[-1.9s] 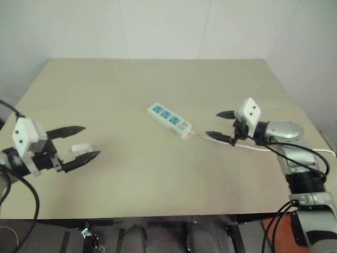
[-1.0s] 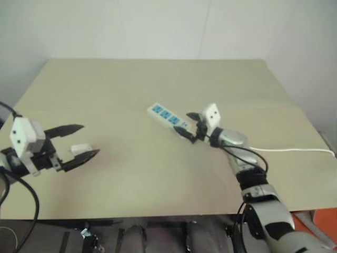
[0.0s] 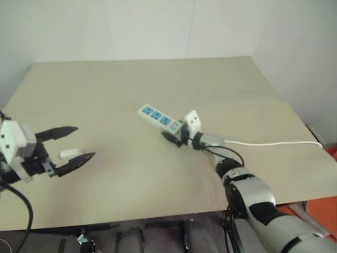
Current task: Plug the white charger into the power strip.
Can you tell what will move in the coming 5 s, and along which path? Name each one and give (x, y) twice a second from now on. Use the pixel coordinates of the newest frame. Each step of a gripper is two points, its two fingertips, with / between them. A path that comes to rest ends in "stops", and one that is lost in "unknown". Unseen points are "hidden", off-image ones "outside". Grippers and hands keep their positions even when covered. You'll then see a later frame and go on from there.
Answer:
white power strip with blue sockets: (160, 120) (155, 124) (145, 149) (139, 164) (138, 166) (138, 165) (138, 163) (138, 159) (139, 155) (139, 157) (139, 158)
white charger: (71, 155) (68, 156) (68, 157) (68, 157) (68, 157) (68, 157) (69, 157) (95, 126) (121, 96) (134, 109) (142, 135)
left gripper: (79, 128)/(96, 152) (72, 128)/(90, 153) (70, 125)/(84, 152) (72, 120)/(81, 145) (71, 130)/(79, 150) (70, 142)/(76, 159) (70, 152)/(74, 163) (97, 121)/(102, 130) (124, 90)/(131, 98) (138, 103)/(144, 111) (146, 129)/(150, 137)
right gripper: (173, 122)/(161, 132) (170, 125)/(159, 136) (164, 140)/(158, 160) (157, 151)/(154, 173) (155, 153)/(153, 174) (155, 152)/(153, 173) (155, 151)/(152, 172) (156, 148)/(152, 168) stops

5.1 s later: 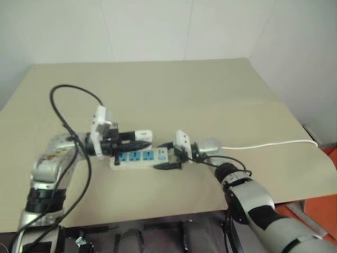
white power strip with blue sockets: (139, 158) (139, 158) (139, 158) (139, 158) (139, 159) (139, 159) (139, 159) (138, 161) (138, 162) (138, 163) (140, 165)
white charger: (143, 140) (147, 152) (149, 151) (151, 151) (151, 152) (150, 153) (150, 153) (148, 155) (147, 157) (146, 158) (147, 160)
left gripper: (147, 135)/(152, 143) (150, 148)/(153, 157) (152, 146)/(155, 155) (154, 146)/(158, 153) (154, 148)/(157, 155) (153, 149)/(156, 157) (153, 150)/(156, 158) (152, 152)/(155, 160) (151, 153)/(154, 161) (150, 154)/(154, 162) (151, 156)/(155, 164)

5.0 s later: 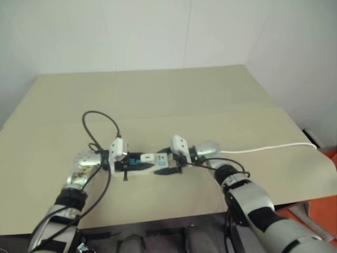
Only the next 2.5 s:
white power strip with blue sockets: (140, 165) (145, 164) (146, 161) (146, 158) (147, 157) (149, 156)
white charger: (147, 160) (153, 159) (154, 156) (155, 153) (156, 151) (158, 151)
left gripper: (151, 156)/(155, 164) (135, 149)/(140, 168) (124, 138)/(129, 158) (113, 126)/(117, 148) (110, 126)/(120, 146) (110, 123)/(124, 143)
right gripper: (156, 152)/(154, 172) (161, 153)/(158, 172) (166, 148)/(165, 167) (171, 143)/(171, 163) (191, 130)/(187, 149) (211, 122)/(203, 139)

